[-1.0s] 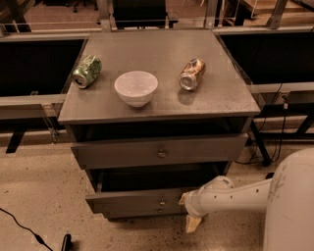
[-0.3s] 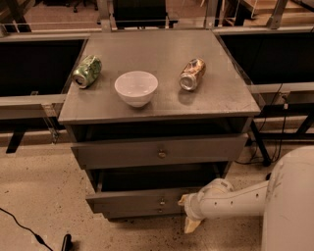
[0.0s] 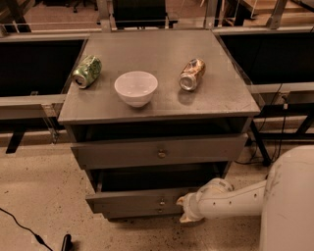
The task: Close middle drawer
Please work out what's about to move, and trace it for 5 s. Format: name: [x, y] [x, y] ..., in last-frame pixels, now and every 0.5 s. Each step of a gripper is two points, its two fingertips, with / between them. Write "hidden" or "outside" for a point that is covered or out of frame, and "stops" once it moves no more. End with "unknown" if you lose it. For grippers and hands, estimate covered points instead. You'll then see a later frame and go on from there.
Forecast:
gray drawer with round knob: [156, 192] [156, 192] [156, 190] [156, 188] [156, 188] [156, 188] [156, 188] [157, 186] [156, 182] stops
white robot gripper with yellow fingers: [177, 203]/[181, 221] [177, 205]/[177, 210] [176, 202]/[176, 207] [176, 199]/[176, 204] [179, 200]/[179, 205] [180, 202]/[180, 207] [176, 200]/[176, 204] [176, 197]/[176, 202] [173, 192]/[173, 197] stops

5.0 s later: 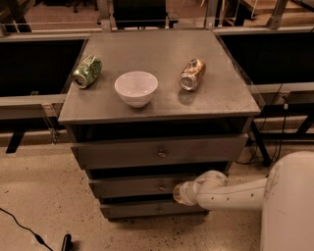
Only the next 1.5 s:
white robot gripper with yellow fingers: [174, 191]/[174, 196] [180, 197]/[180, 202] [184, 201]/[184, 205] [188, 205]/[188, 209]

